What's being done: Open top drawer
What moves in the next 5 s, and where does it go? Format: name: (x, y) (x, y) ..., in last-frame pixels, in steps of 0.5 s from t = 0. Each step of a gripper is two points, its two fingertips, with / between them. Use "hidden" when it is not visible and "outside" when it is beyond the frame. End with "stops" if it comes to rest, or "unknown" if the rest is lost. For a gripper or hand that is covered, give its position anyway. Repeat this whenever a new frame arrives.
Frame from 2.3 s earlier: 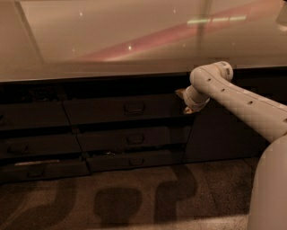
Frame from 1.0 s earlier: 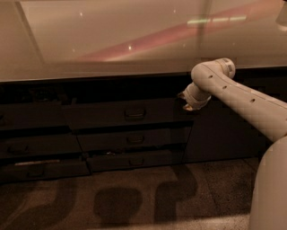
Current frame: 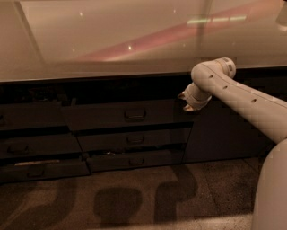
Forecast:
dark wide drawer: (131, 109) (131, 110) (131, 111) (132, 111) (132, 112) (132, 112) (132, 112) (132, 113) stops
robot gripper: (178, 96)/(183, 109) (178, 97)/(183, 110) (179, 98)/(184, 111) (179, 99)/(185, 112) (180, 100)/(185, 113) (180, 100)/(185, 113) (180, 101)/(185, 113) (180, 102)/(185, 114) (181, 104)/(186, 117) stops

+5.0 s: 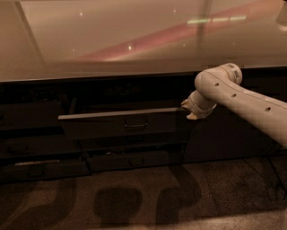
robot gripper: (181, 105)/(187, 117) (181, 106)/(188, 119) (181, 107)/(188, 120) (185, 109)/(189, 115) (190, 101)/(192, 105) (193, 92)/(195, 96) (192, 91)/(194, 95) (196, 95)/(198, 99) (195, 93)/(197, 97) (198, 94)/(200, 98) (201, 95)/(202, 99)

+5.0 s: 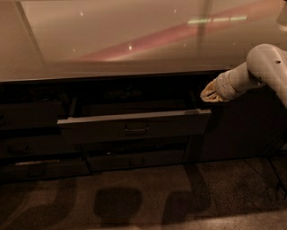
dark wide drawer: (133, 118) (133, 118) (133, 118) (133, 118) (133, 119) (133, 121) (134, 123) (134, 123) (134, 125) (134, 128) (135, 132)
green snack bag: (123, 91) (123, 91) (123, 91) (123, 91) (123, 92) (123, 94) (122, 97) (122, 97) (122, 99) (122, 103) (122, 106)
robot gripper: (201, 95)/(202, 99) (190, 99)/(192, 103) (180, 104)/(183, 108) (180, 103)/(183, 108) (181, 105)/(184, 110) (183, 109)/(185, 113) (184, 112)/(186, 115) (184, 112)/(186, 115) (187, 111)/(190, 119) (188, 108)/(194, 125) (184, 101)/(196, 132)

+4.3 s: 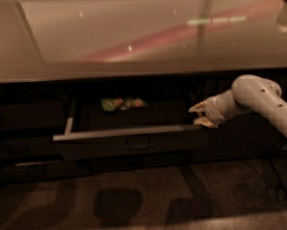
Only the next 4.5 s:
dark wide drawer: (134, 127) (135, 130) (135, 134) (135, 135) (136, 141) (136, 141) (136, 145) (137, 152) (138, 158) (138, 158)
green snack bag: (122, 102) (122, 105) (122, 109) (122, 109) (122, 116) (122, 116) (122, 120) (122, 128) (123, 133) (123, 133)
robot gripper: (189, 111)/(194, 123) (185, 103)/(196, 129) (182, 96)/(198, 136) (187, 95)/(199, 137) (191, 99)/(202, 146) (191, 100)/(202, 146) (188, 106)/(200, 153) (187, 117)/(200, 165) (189, 127)/(203, 175) (188, 125)/(202, 174)

